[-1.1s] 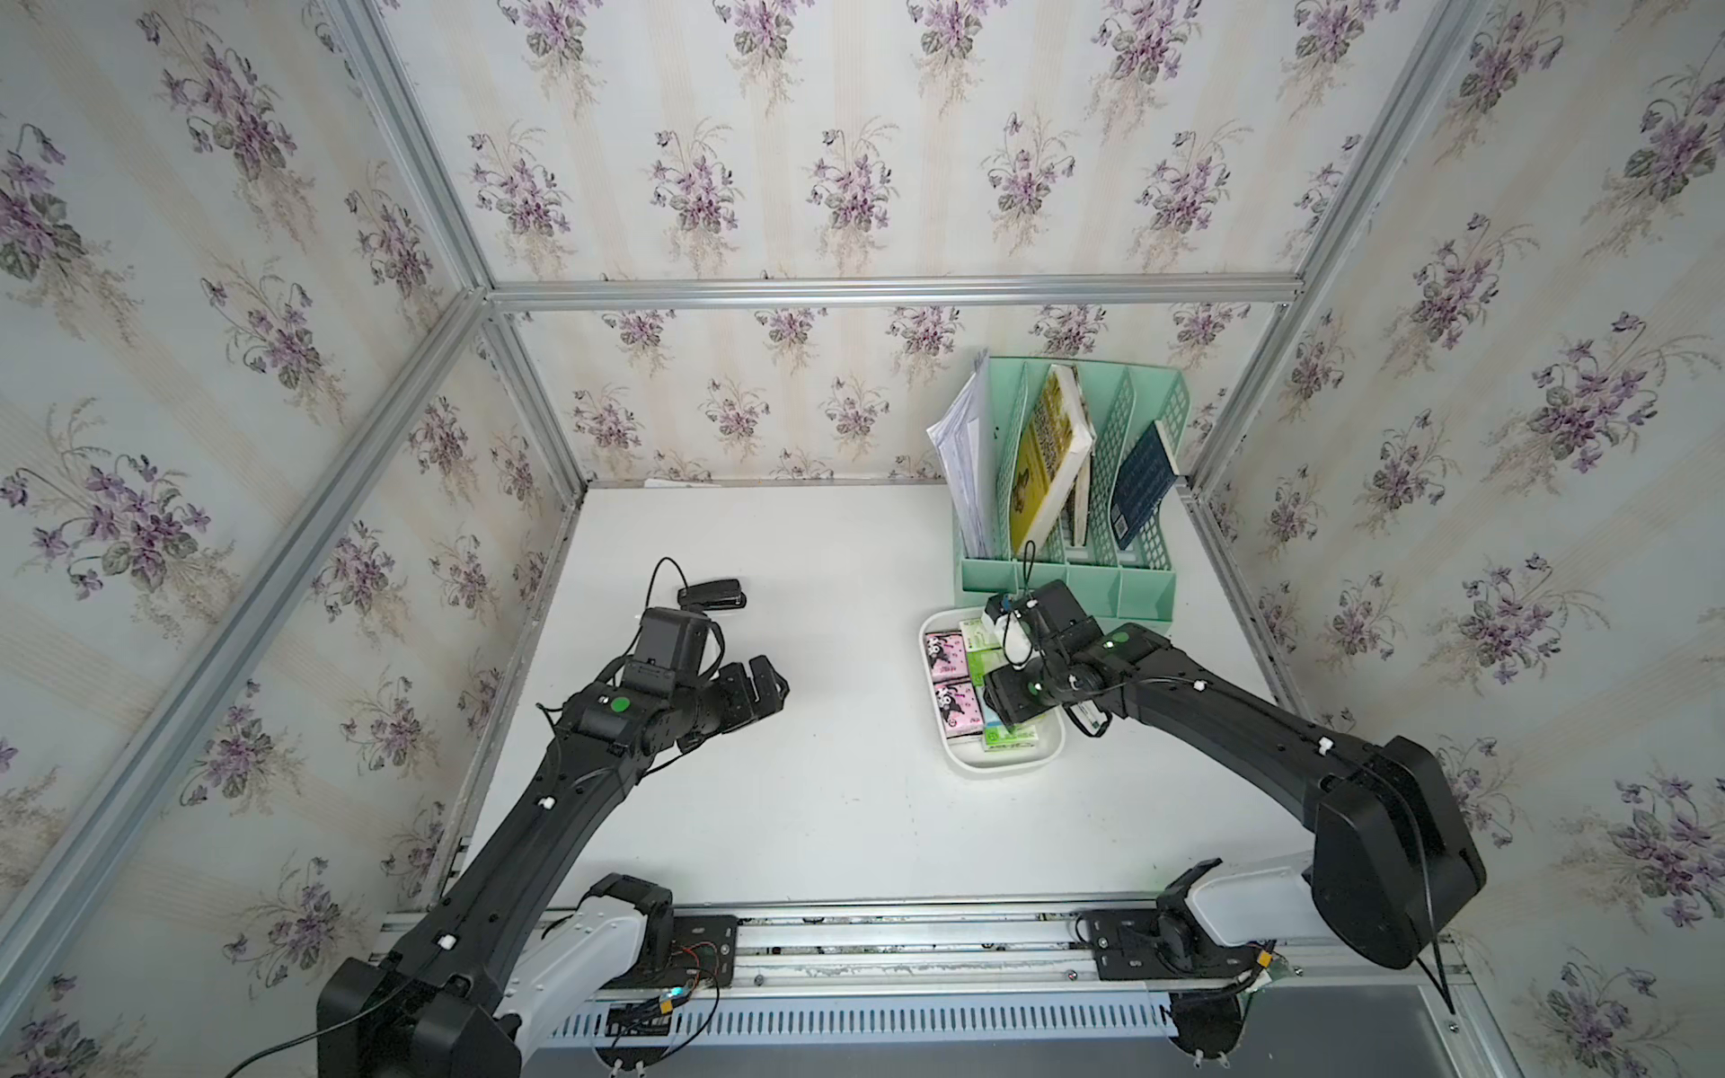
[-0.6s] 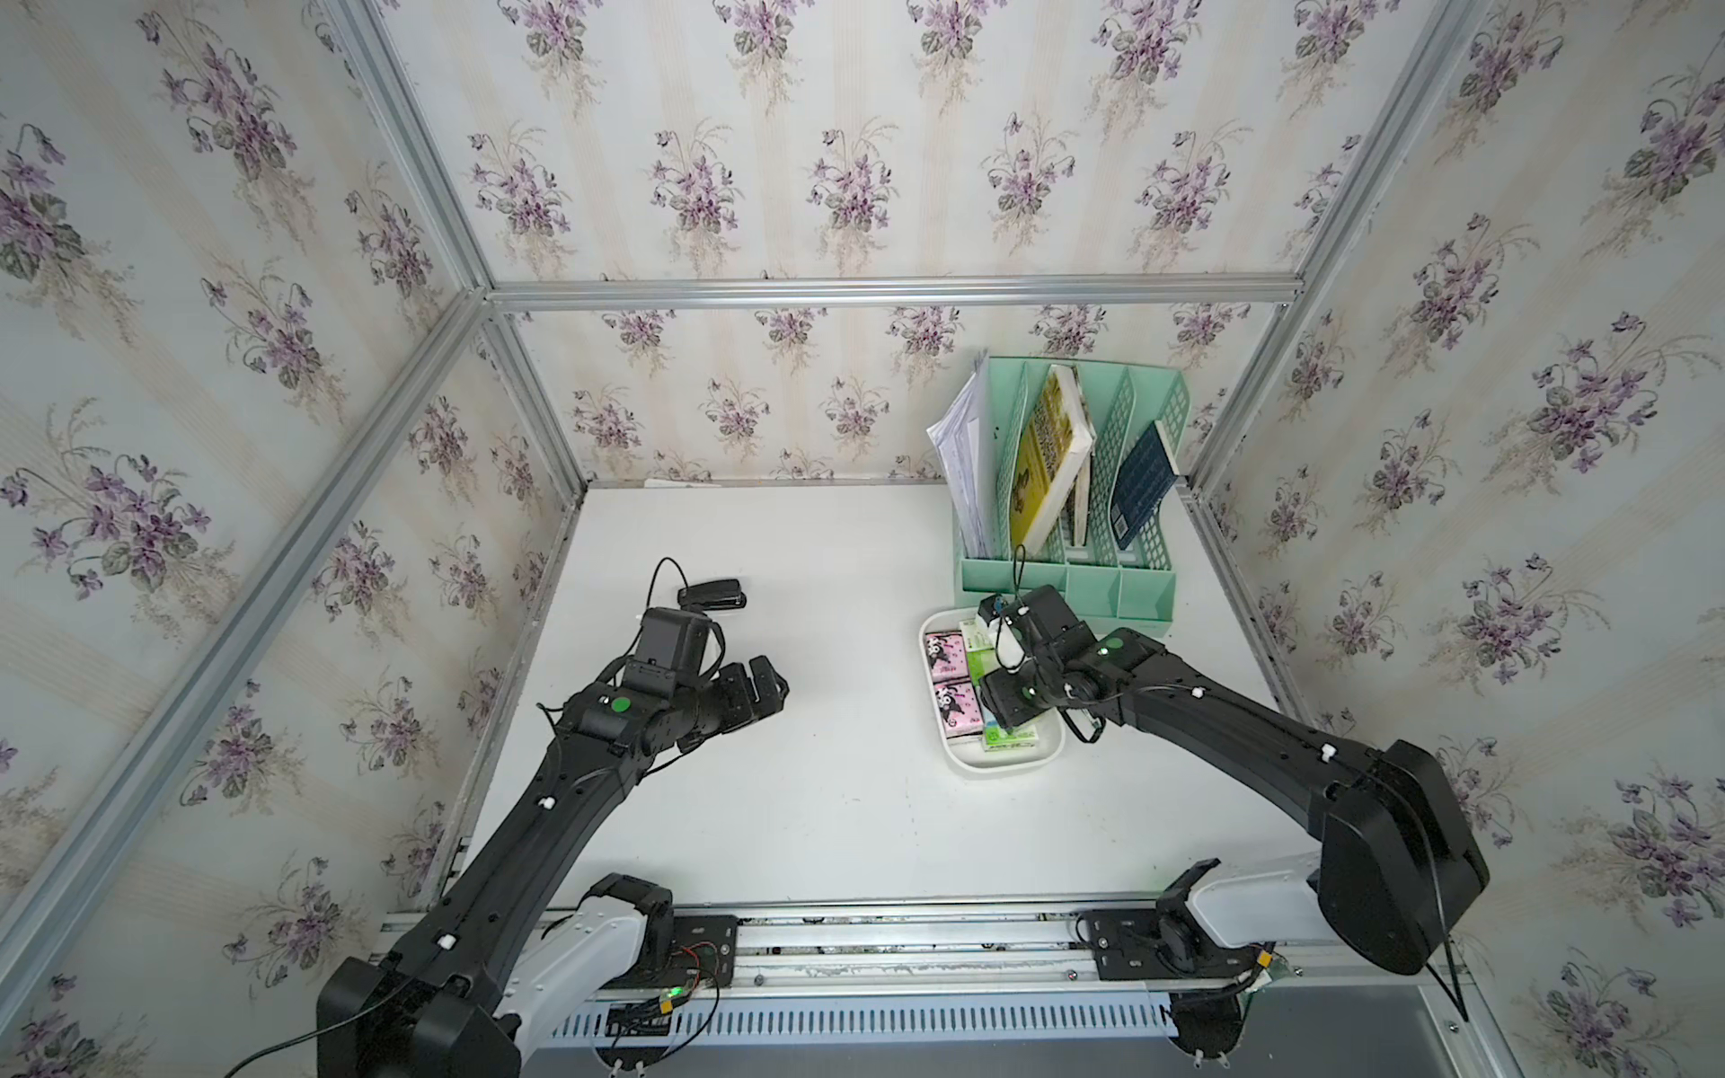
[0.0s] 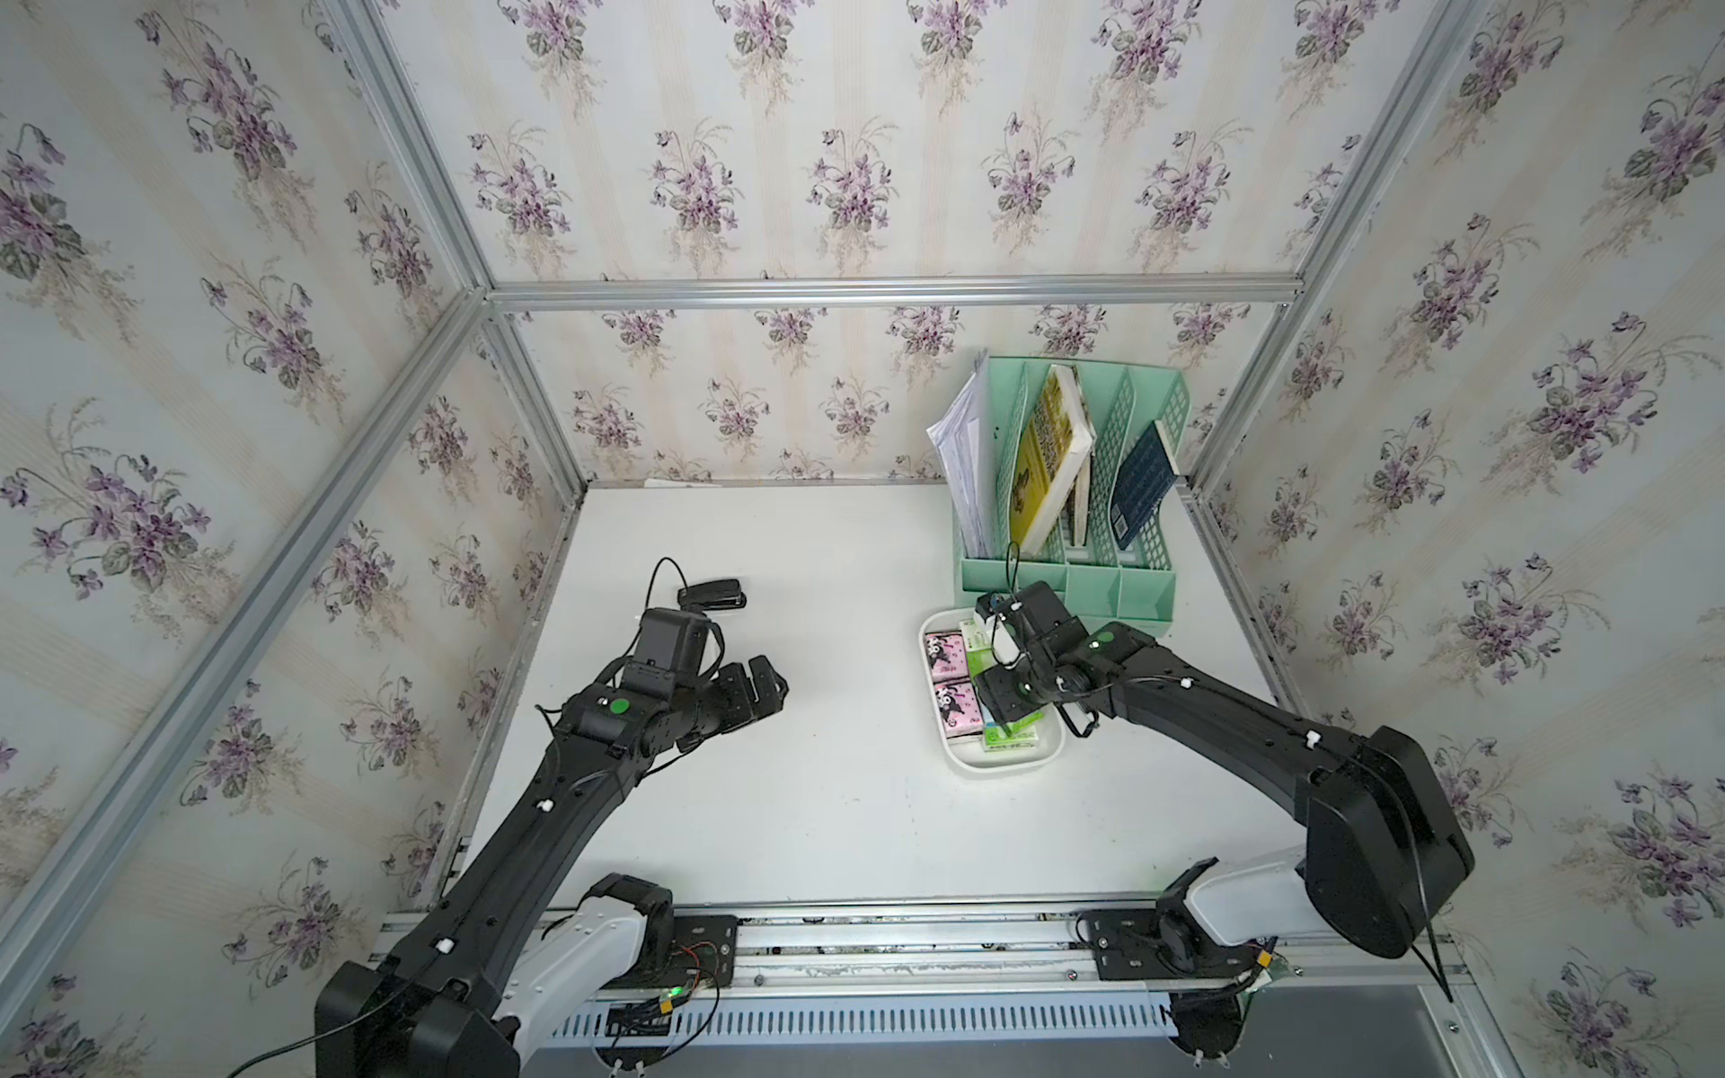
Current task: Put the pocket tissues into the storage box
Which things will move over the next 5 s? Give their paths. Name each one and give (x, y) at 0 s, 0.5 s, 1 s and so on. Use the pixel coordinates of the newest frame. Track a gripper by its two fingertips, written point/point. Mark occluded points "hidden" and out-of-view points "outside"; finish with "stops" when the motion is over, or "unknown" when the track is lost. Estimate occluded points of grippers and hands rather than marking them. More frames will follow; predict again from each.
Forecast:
robot's left gripper: (725, 714)/(786, 687) (725, 716)/(786, 689) (724, 720)/(785, 694) (724, 722)/(785, 697) (725, 722)/(786, 696) (724, 725)/(785, 699) (724, 721)/(785, 695) (709, 702)/(774, 679) (639, 628)/(714, 628) (645, 631)/(713, 634) (652, 621)/(718, 625)
robot's right gripper: (983, 697)/(1024, 675) (979, 696)/(997, 683) (992, 725)/(1005, 706) (995, 742)/(1001, 719) (993, 743)/(995, 719) (993, 758)/(1000, 702) (948, 722)/(982, 662) (953, 693)/(1009, 659) (1027, 580)/(1093, 575) (1091, 576)/(1158, 583) (1095, 615)/(1159, 624)

